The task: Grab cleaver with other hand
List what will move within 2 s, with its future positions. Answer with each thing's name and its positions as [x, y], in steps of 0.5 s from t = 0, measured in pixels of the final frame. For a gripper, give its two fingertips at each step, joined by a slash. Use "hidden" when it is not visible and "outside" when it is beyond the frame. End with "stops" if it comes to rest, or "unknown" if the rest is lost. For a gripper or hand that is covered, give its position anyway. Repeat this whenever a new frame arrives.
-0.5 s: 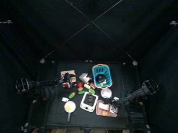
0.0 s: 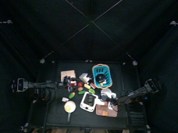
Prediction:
white toy cleaver: [102, 102] [95, 92] [91, 91] stops
left gripper: [79, 86]/[79, 80] [81, 89]/[82, 83] [83, 92]/[83, 87] [86, 92]/[85, 89] [87, 91]/[87, 90]
right gripper: [105, 102]/[105, 100] [98, 92]/[99, 91] [94, 91]/[95, 90] stops

